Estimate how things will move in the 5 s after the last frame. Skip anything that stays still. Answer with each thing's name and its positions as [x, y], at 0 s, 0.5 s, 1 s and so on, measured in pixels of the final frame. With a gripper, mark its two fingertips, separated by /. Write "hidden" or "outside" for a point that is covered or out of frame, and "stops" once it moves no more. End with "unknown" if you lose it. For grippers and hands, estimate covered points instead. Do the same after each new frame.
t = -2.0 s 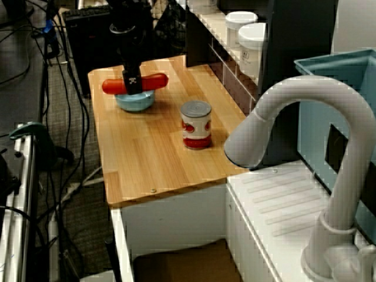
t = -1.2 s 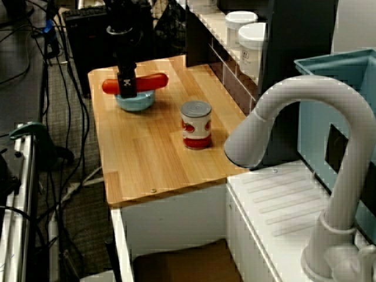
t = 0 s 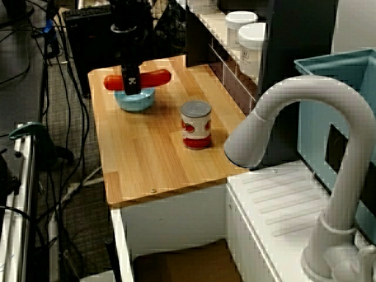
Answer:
red toy sausage: [137, 80] [136, 65] [143, 68] [149, 69] [153, 69] stops
black robot gripper: [133, 93]/[131, 82] [132, 77]/[130, 67] [141, 80]/[139, 69] [145, 80]/[143, 68] [146, 78]/[144, 64] [145, 73]/[142, 57] [132, 56]/[130, 42] [122, 65]/[121, 50] [124, 81]/[122, 64] [125, 90]/[122, 74] [128, 99]/[124, 83]

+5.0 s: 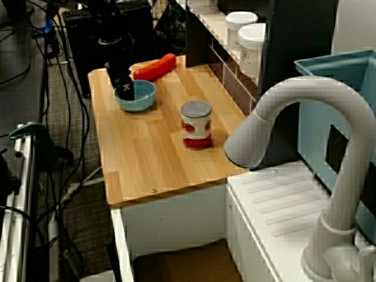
light blue bowl: [135, 96] [128, 97] [122, 85] [119, 88] [116, 91] [119, 103] [127, 122] [134, 141] [139, 152] stops
black robot gripper: [128, 99]/[124, 83] [125, 100]/[123, 92] [122, 85]/[120, 78] [120, 87]/[118, 79] [118, 88]/[117, 80] [121, 99]/[119, 91] [127, 117]/[125, 108] [134, 135]/[131, 124] [139, 139]/[136, 126] [142, 123]/[139, 106] [158, 111]/[155, 100]

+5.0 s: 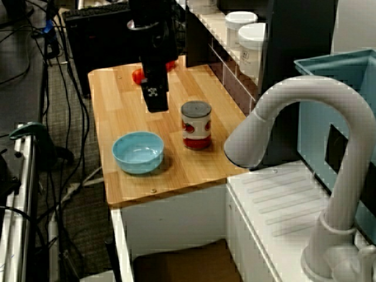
red and white tomato can: [196, 125] [196, 125] [196, 125] [196, 125] [196, 124] [196, 123] [191, 113] [185, 106] [182, 94] [177, 86] [168, 78]
black robot gripper: [158, 111]/[155, 100] [169, 131]/[166, 121] [190, 153]/[187, 144] [208, 169]/[205, 159] [211, 158]/[207, 150] [206, 148]/[202, 140] [200, 135]/[196, 128] [193, 117]/[189, 111] [192, 96]/[187, 91] [186, 87]/[182, 83] [174, 83]/[170, 78]

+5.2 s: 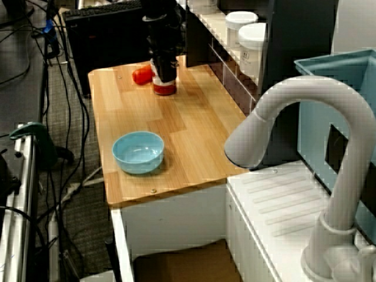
black robot gripper: [169, 81]/[165, 77] [167, 70]/[163, 66] [163, 61]/[158, 57] [159, 51]/[155, 48] [159, 45]/[155, 42] [164, 45]/[160, 42] [169, 45]/[165, 42] [175, 47]/[171, 45] [181, 52]/[177, 50] [185, 58]/[181, 56] [182, 66]/[177, 64]

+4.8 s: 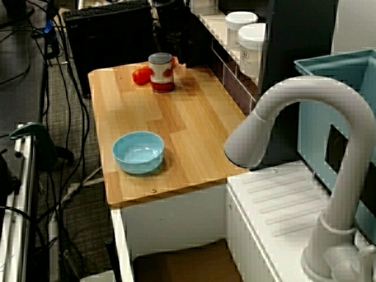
red and white tomato can: [162, 73] [159, 74] [149, 79] [136, 86] [122, 92] [119, 94] stops
black robot gripper: [184, 63]/[179, 61] [179, 70]/[174, 68] [168, 72]/[163, 70] [155, 79]/[150, 77] [141, 86]/[136, 84] [138, 85]/[133, 83] [129, 77]/[124, 73] [118, 66]/[115, 62] [104, 63]/[102, 58] [86, 71]/[85, 65] [85, 88]/[84, 81]

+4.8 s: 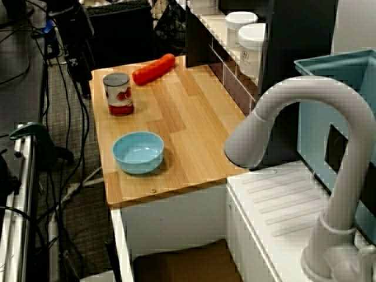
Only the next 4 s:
red and white tomato can: [119, 95] [119, 95] [124, 95] [136, 97] [148, 99] [157, 101] stops
black robot gripper: [83, 81]/[82, 75] [88, 97]/[87, 90] [99, 109]/[98, 101] [119, 114]/[118, 105] [132, 116]/[131, 108] [137, 113]/[136, 105] [128, 98]/[126, 90] [134, 91]/[132, 84] [140, 85]/[137, 78]

